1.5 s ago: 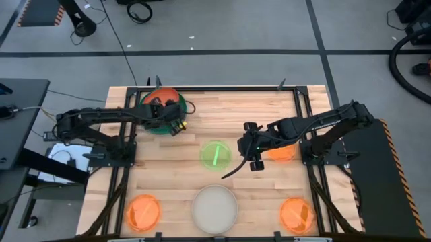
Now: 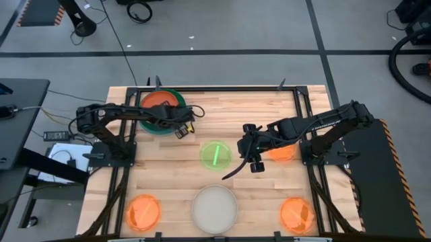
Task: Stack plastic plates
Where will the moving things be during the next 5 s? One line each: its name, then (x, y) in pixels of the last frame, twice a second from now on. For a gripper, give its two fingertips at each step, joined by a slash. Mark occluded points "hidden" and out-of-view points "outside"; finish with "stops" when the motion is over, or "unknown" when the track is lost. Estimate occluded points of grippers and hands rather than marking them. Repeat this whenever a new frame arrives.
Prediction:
robot's left gripper: (176, 116)/(178, 120) (168, 106)/(171, 109) (167, 111)/(171, 114) (172, 116)/(175, 119) (173, 111)/(176, 114) (192, 107)/(195, 110) (206, 126)/(207, 131) (207, 158)/(207, 164) (199, 177)/(200, 186) (193, 189)/(194, 197) (197, 183)/(199, 192)
robot's right gripper: (240, 158)/(239, 149) (241, 158)/(239, 149) (239, 158)/(238, 150) (239, 158)/(238, 150) (239, 158)/(238, 150) (237, 159)/(236, 151) (237, 164)/(236, 155) (236, 164)/(235, 155) (235, 177)/(234, 168) (233, 190)/(233, 180) (232, 186)/(233, 177)

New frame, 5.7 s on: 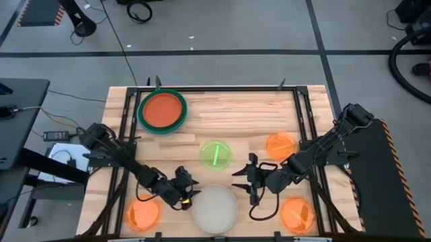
off-white plate: (215, 209) (214, 210) (214, 211) (203, 187) (185, 146) (167, 105) (156, 92) (157, 99) (157, 102) (162, 106) (162, 108)
robot's left gripper: (199, 184)/(201, 192) (201, 188)/(203, 195) (206, 191)/(207, 194) (205, 179)/(205, 180) (180, 130)/(180, 130) (147, 90)/(148, 90) (137, 98)/(137, 97) (141, 106)/(141, 105) (139, 107)/(140, 107) (145, 111)/(146, 110) (145, 113)/(146, 112)

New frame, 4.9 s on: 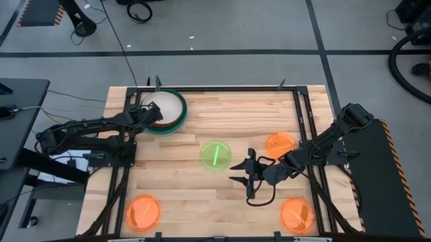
robot's left gripper: (145, 112)/(146, 112) (143, 115)/(149, 111) (154, 113)/(161, 111) (159, 108)/(165, 107) (156, 110)/(163, 109) (159, 107)/(165, 107) (162, 109)/(169, 109) (160, 108)/(167, 109) (163, 106)/(169, 106) (189, 124)/(192, 130) (199, 177)/(197, 187)
robot's right gripper: (229, 177)/(230, 169) (229, 177)/(230, 169) (229, 177)/(230, 169) (230, 177)/(230, 169) (229, 177)/(230, 168) (229, 177)/(230, 168) (230, 177)/(230, 168) (230, 177)/(231, 168) (230, 177)/(231, 168) (223, 184)/(223, 175) (227, 187)/(227, 178)

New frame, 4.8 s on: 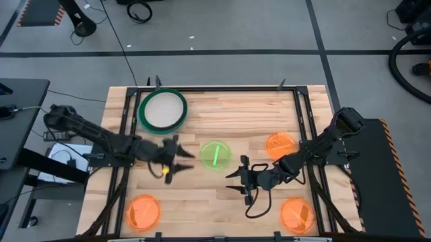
translucent green plate: (215, 155) (215, 155) (215, 155) (215, 155) (215, 155) (215, 155) (215, 155) (215, 154) (214, 150) (209, 144) (188, 128)
robot's left gripper: (196, 157)/(195, 166) (207, 196)/(203, 207) (218, 181)/(217, 191) (220, 175)/(220, 184) (220, 166)/(221, 174) (220, 165)/(220, 173) (218, 163)/(218, 171) (218, 162)/(217, 169) (217, 163)/(217, 163) (214, 157)/(214, 157) (194, 141)/(194, 141)

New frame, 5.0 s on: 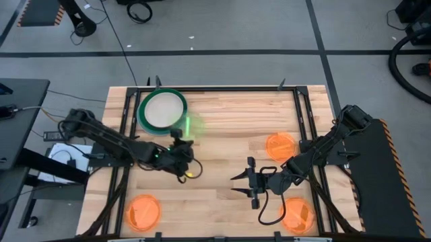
translucent green plate: (188, 128) (163, 115) (159, 110) (161, 109) stops
robot's left gripper: (194, 141)/(194, 141) (172, 122)/(172, 123) (174, 111)/(174, 111) (175, 110)/(175, 110) (174, 111)/(174, 111) (175, 110)/(177, 111) (181, 113)/(185, 117) (177, 190)/(176, 195) (154, 202)/(155, 206) (136, 190)/(139, 200) (136, 188)/(137, 196)
robot's right gripper: (231, 189)/(231, 180) (231, 189)/(231, 180) (231, 189)/(231, 180) (231, 189)/(230, 180) (231, 189)/(230, 180) (231, 189)/(230, 180) (231, 188)/(230, 179) (230, 188)/(230, 178) (227, 179)/(227, 170) (228, 183)/(228, 174) (228, 184)/(228, 175)

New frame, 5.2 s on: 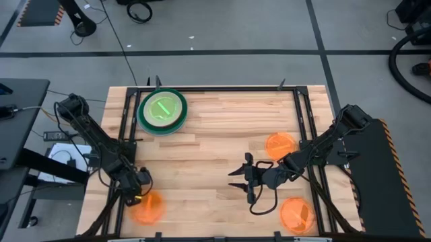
translucent orange plate: (146, 207) (152, 213) (154, 214) (153, 216) (153, 218) (176, 208) (211, 155) (215, 152) stops
robot's left gripper: (138, 191)/(139, 199) (142, 195)/(143, 202) (144, 196)/(146, 203) (148, 198)/(149, 202) (149, 204)/(149, 204) (170, 193)/(170, 193) (199, 147)/(199, 147) (202, 145)/(202, 146) (198, 142)/(203, 144) (185, 122)/(192, 128) (179, 122)/(185, 129)
robot's right gripper: (228, 184)/(228, 175) (229, 184)/(228, 175) (229, 184)/(229, 175) (229, 184)/(229, 175) (229, 184)/(229, 175) (237, 187)/(236, 178) (253, 171)/(256, 164) (253, 164)/(257, 158) (250, 158)/(255, 152) (264, 158)/(269, 153) (268, 157)/(273, 151)

